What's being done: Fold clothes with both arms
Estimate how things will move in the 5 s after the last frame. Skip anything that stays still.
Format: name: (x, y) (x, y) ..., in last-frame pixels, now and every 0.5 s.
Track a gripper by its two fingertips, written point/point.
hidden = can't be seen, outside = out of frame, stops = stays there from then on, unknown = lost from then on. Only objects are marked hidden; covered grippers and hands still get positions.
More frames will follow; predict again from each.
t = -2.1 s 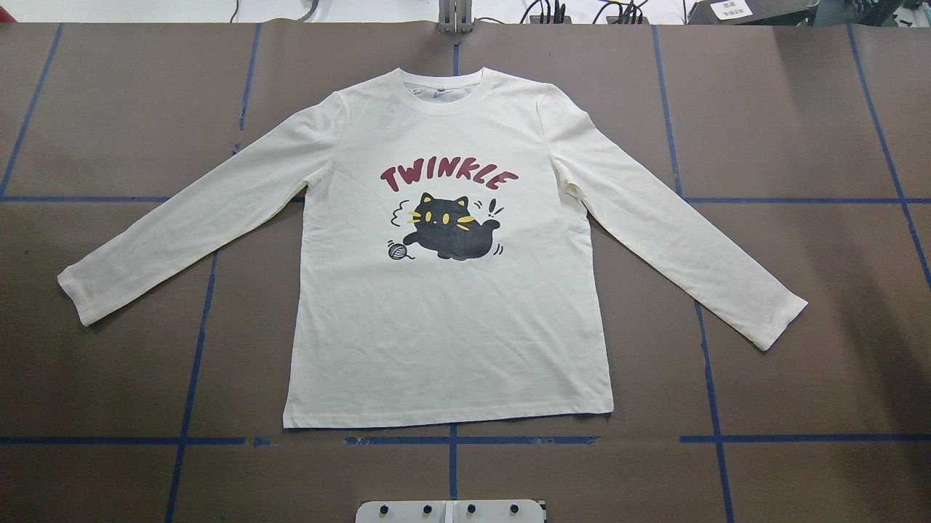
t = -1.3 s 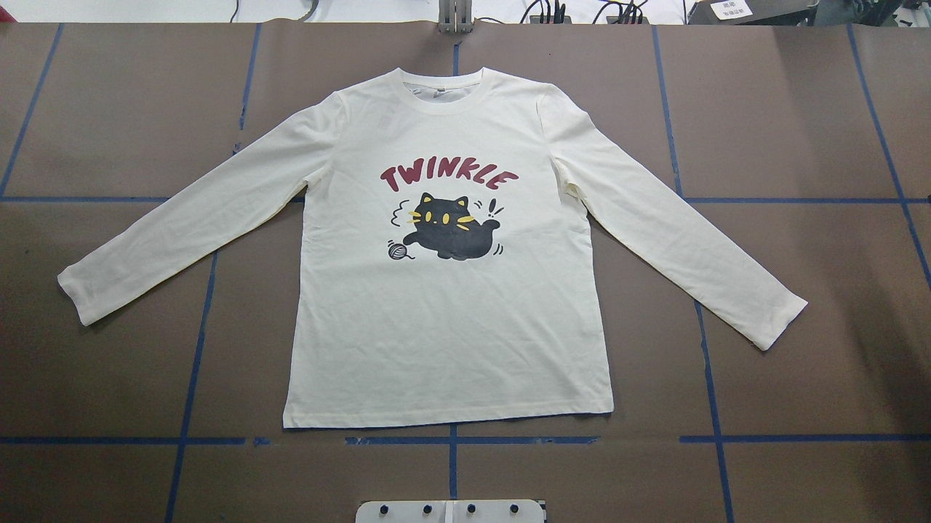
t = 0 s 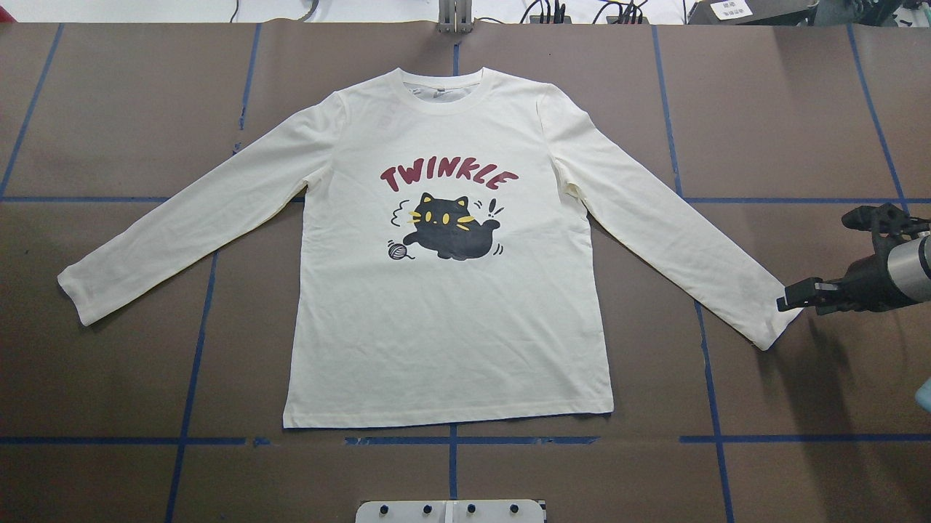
white long-sleeved shirt: (445, 250) (445, 250) (445, 250) (445, 250) (437, 249) (420, 247) (409, 250) stops
robot's right gripper: (782, 308)/(818, 311) (784, 305)/(818, 308) (781, 298)/(803, 300) (791, 306)/(792, 306) (725, 240)/(726, 240) (548, 150)/(548, 150) (377, 171)/(378, 171) (303, 228)/(304, 229) (292, 213)/(293, 213) (295, 193)/(296, 194) (271, 180)/(297, 185)

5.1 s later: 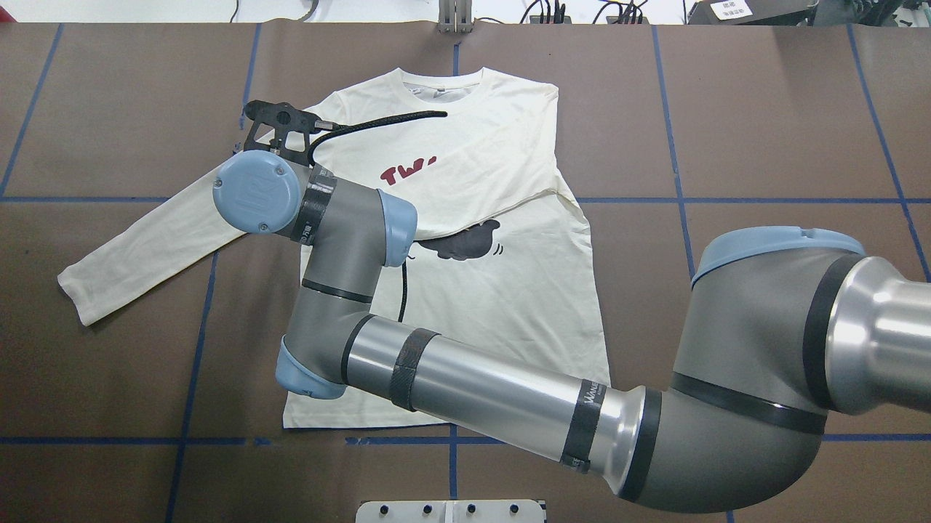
white long-sleeved shirt: (407, 251) (407, 251) (407, 251) (408, 251) (411, 251) (413, 250) (421, 250) (441, 253) (448, 256) stops
robot's left gripper: outside outside/(0, 196) (13, 242)/(60, 246) (41, 266)/(77, 269) (55, 277)/(82, 279) (87, 269)/(88, 269) (184, 213)/(185, 213) (420, 146)/(421, 145) (578, 178)/(579, 177) (575, 189)/(576, 189) (491, 206)/(528, 196)
robot's right gripper: (264, 177)/(298, 184) (285, 151)/(343, 169) (430, 143)/(477, 164) (512, 139)/(555, 160) (517, 140)/(561, 160) (518, 140)/(563, 161) (545, 141)/(588, 160) (633, 140)/(675, 153) (700, 151)/(740, 162) (708, 154)/(750, 166) (668, 179)/(714, 192)

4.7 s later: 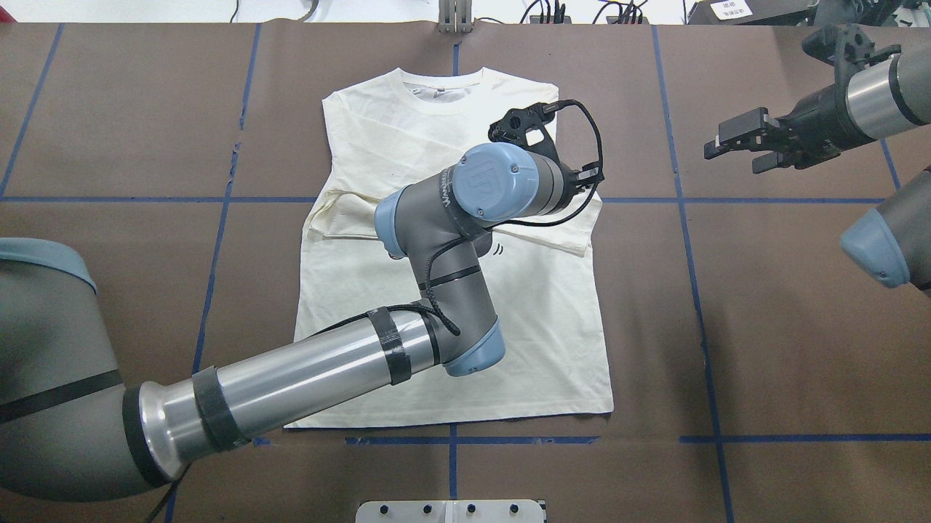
robot's left gripper: (565, 192)/(573, 190) (444, 209)/(482, 202) (347, 226)/(383, 220) (337, 229)/(373, 221) (338, 232)/(375, 224) (341, 232)/(378, 223) (339, 233)/(376, 224) (328, 272)/(364, 257) (299, 360)/(336, 345) (282, 400)/(315, 387) (281, 424)/(312, 412)
robot's right gripper: (704, 155)/(748, 168) (631, 206)/(679, 219) (553, 304)/(599, 325) (562, 377)/(607, 400) (583, 389)/(624, 410) (596, 400)/(621, 413) (601, 407)/(602, 407) (590, 402)/(591, 403) stops

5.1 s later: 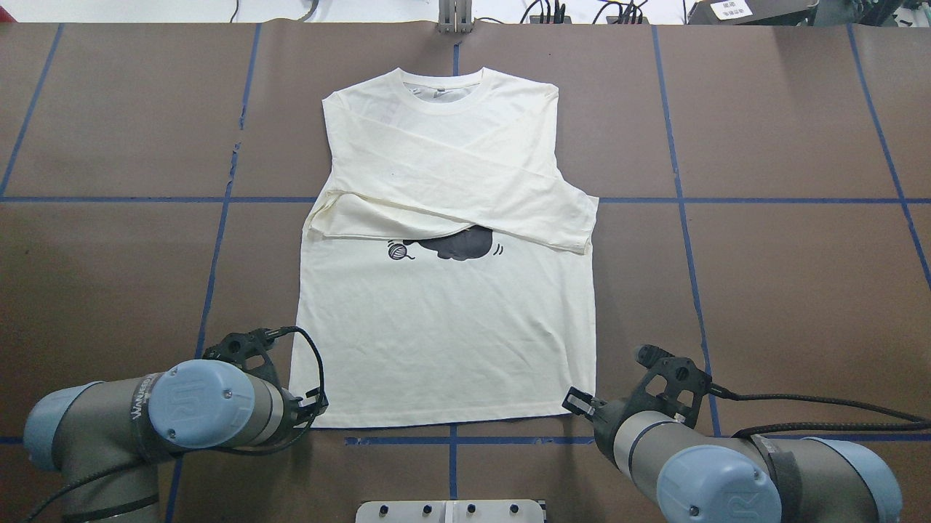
white long-sleeved shirt: (448, 256) (445, 260) (447, 281) (456, 304) (452, 263) (448, 227) (448, 216) (448, 206) stops
robot's left gripper: (282, 425)/(311, 413) (293, 423)/(295, 422) (301, 446)/(303, 446) (307, 460)/(310, 459) (312, 363)/(314, 362) (290, 228)/(292, 227) (309, 193)/(311, 193) (310, 169)/(312, 169) (303, 154)/(305, 154) (295, 153)/(300, 151) (294, 135)/(304, 132)
robot's right gripper: (587, 402)/(588, 402) (588, 402)/(589, 403) (598, 432)/(599, 432) (622, 467)/(623, 467) (603, 374)/(605, 374) (583, 230)/(584, 231) (567, 150)/(568, 151) (559, 116)/(559, 116) (566, 115)/(567, 115) (563, 124)/(564, 124) (545, 123)/(559, 128)

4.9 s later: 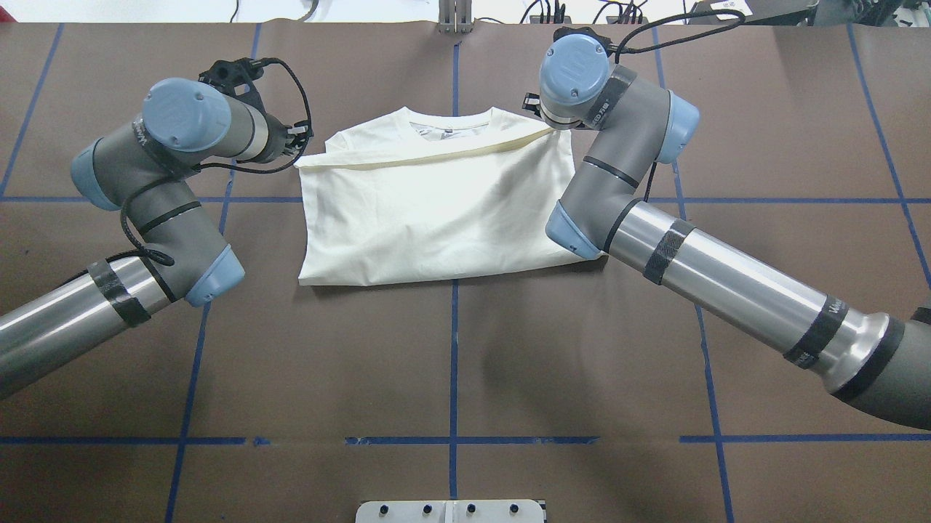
white long-sleeved shirt: (445, 200) (445, 200) (445, 200) (445, 200) (445, 200) (445, 200) (445, 201) (447, 203) (504, 278) (551, 341) (551, 341)
robot's left gripper: (293, 138)/(303, 135) (298, 134)/(322, 125) (301, 129)/(325, 119) (301, 128)/(326, 117) (299, 129)/(323, 120) (297, 131)/(321, 121) (295, 133)/(319, 123) (294, 134)/(318, 124) (295, 134)/(319, 124) (307, 128)/(331, 117) (338, 179)/(367, 162)
robot's right gripper: (545, 121)/(558, 125) (552, 191)/(574, 201) (575, 229)/(597, 239) (579, 232)/(600, 242) (584, 229)/(604, 239) (586, 230)/(606, 239) (591, 234)/(591, 234) (597, 245)/(597, 245) (642, 375)/(642, 375) (642, 519)/(647, 521) (605, 445)/(660, 470)

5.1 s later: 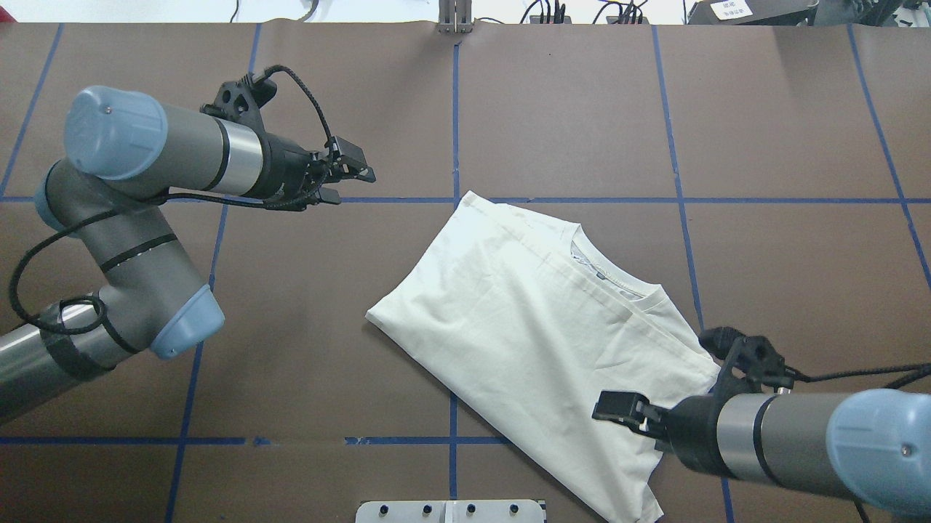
white long-sleeved shirt: (551, 341) (551, 341) (551, 341) (547, 340) (522, 329) (476, 280) (449, 244) stops
robot's left gripper: (342, 195)/(372, 176) (360, 289)/(394, 266) (362, 325)/(394, 304) (370, 315)/(386, 306) (356, 257)/(357, 256) (365, 141)/(366, 141) (384, 97)/(392, 92) (352, 139)/(381, 120) (349, 143)/(378, 124) stops
robot's right gripper: (600, 419)/(657, 447) (610, 293)/(661, 325) (610, 277)/(660, 308) (610, 276)/(660, 306) (611, 276)/(661, 307) (600, 274)/(650, 305) (582, 285)/(632, 315) (523, 338)/(573, 362) (501, 355)/(547, 376) (521, 361)/(528, 364) (519, 355)/(532, 361)

